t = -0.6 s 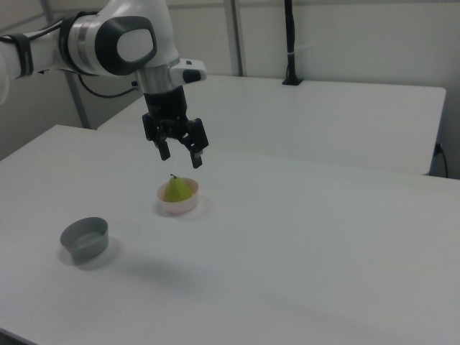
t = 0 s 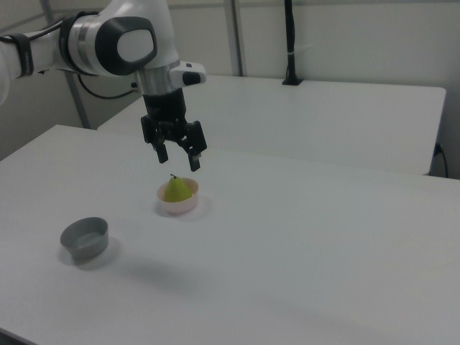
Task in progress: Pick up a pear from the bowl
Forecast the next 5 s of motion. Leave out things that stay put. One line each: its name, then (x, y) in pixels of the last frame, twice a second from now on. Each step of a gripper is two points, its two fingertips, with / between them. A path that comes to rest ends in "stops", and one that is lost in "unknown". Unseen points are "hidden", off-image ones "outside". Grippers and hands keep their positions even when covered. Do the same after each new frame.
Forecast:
green pear: (178, 191) (178, 191) (178, 191) (178, 191) (177, 191) (176, 191) (176, 191) (176, 190) (179, 186) (186, 164) (196, 184)
gripper: (196, 170)/(167, 162) (197, 169)/(166, 163) (196, 170)/(165, 164) (175, 153)/(150, 149) (178, 168)/(154, 164) (183, 188)/(159, 185) (182, 190)/(162, 188) (182, 190)/(165, 188) (185, 183)/(167, 181) (190, 153)/(171, 150) (212, 177)/(190, 174)

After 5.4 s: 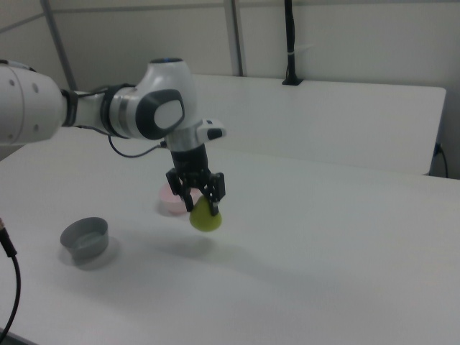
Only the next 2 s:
green pear: (206, 215) (212, 234) stops
gripper: (215, 213)/(193, 210) (221, 232)/(199, 229) (225, 214)/(195, 210) (200, 175)/(169, 171) (186, 168)/(155, 161)

